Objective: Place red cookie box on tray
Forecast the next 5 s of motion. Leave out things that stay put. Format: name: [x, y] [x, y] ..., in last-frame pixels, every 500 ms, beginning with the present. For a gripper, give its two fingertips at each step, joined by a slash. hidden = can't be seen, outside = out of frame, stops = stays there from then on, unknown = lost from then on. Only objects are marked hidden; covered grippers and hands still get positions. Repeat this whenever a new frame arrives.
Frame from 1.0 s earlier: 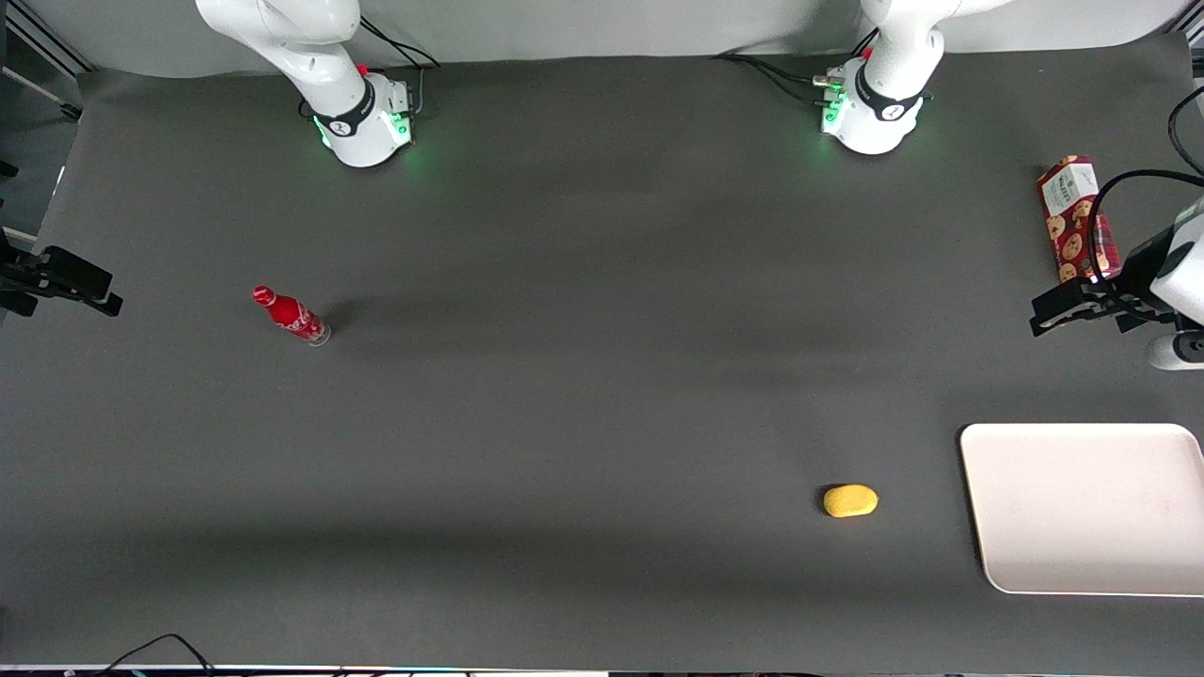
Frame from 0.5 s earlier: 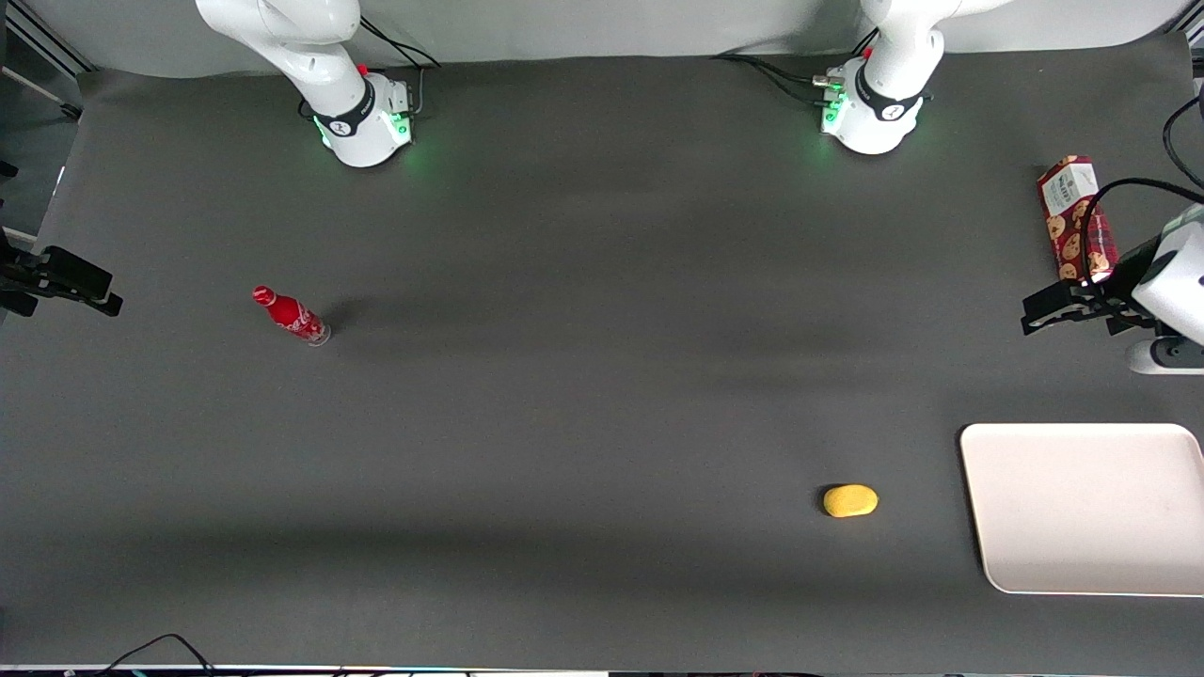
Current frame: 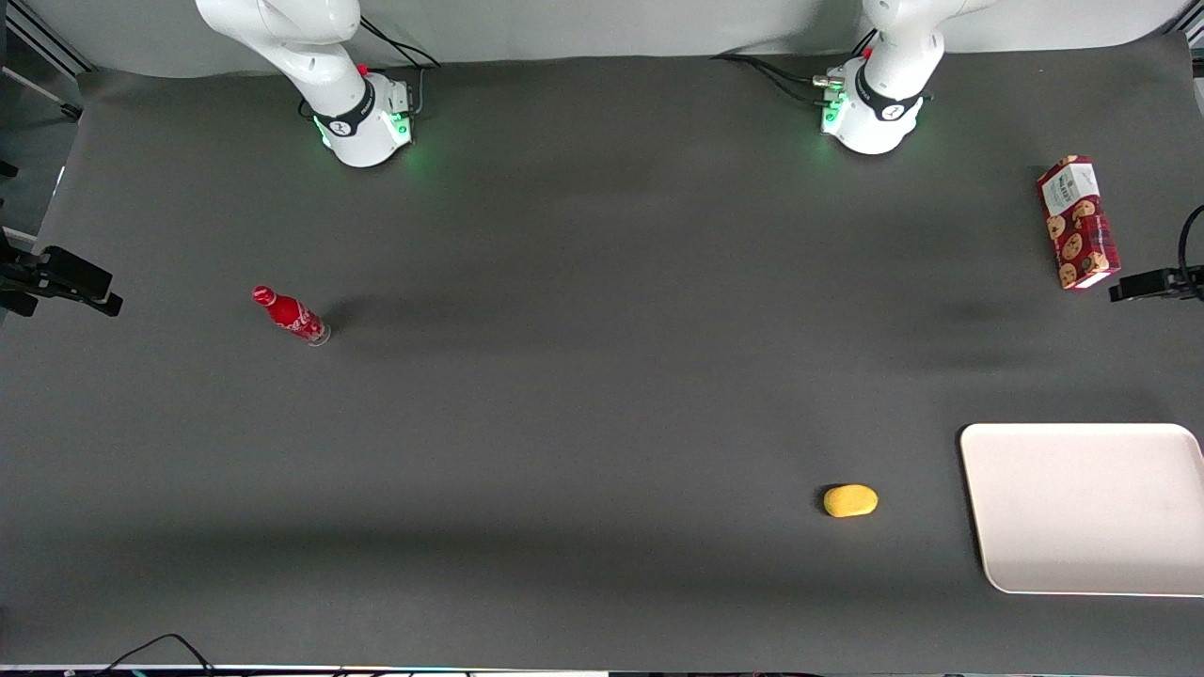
red cookie box: [1078, 222] [1078, 222] [1078, 222] [1078, 222] [1078, 222] [1080, 222] [1121, 236] [1166, 307] [1202, 385] [1201, 456] [1198, 473]
gripper: [1112, 294]/[1175, 292] [1128, 250]/[1182, 250] [1081, 230]/[1130, 230] [1064, 212]/[1111, 214] [1066, 212]/[1092, 213] [1074, 214]/[1078, 214] [1116, 229]/[1120, 229] [1184, 289]/[1188, 289] outside outside outside

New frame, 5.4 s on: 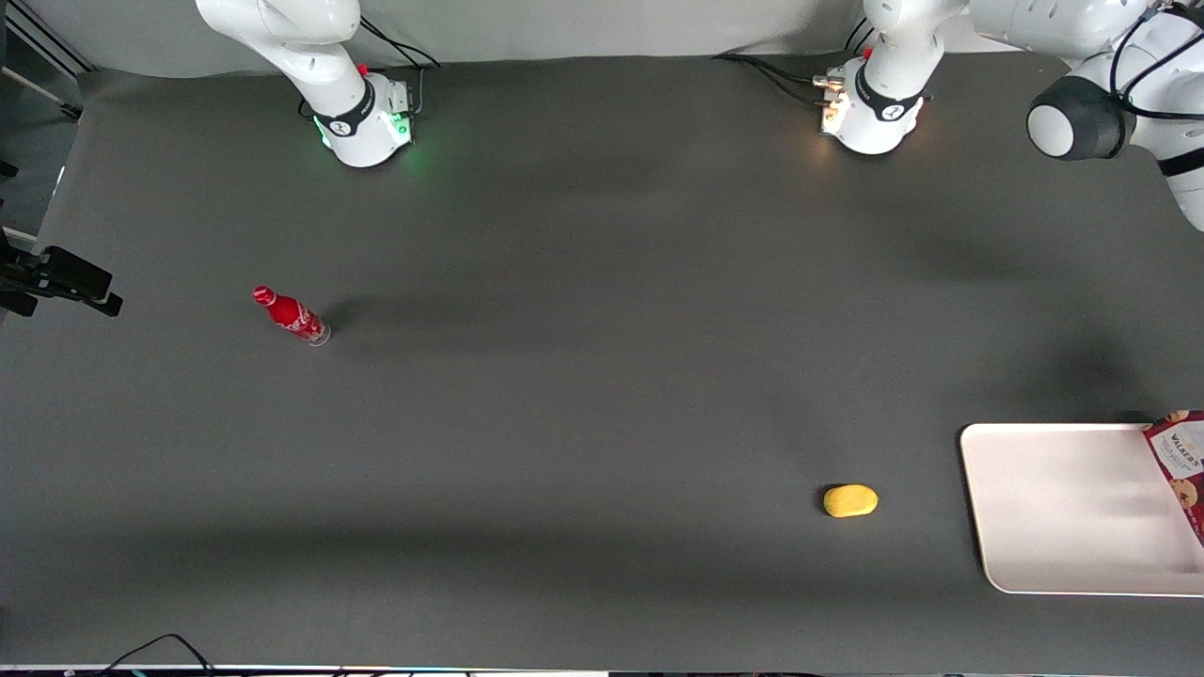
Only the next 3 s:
gripper: outside [1188, 480]/outside outside outside [1091, 253]/[1161, 252] [1024, 203]/[1100, 201] unknown

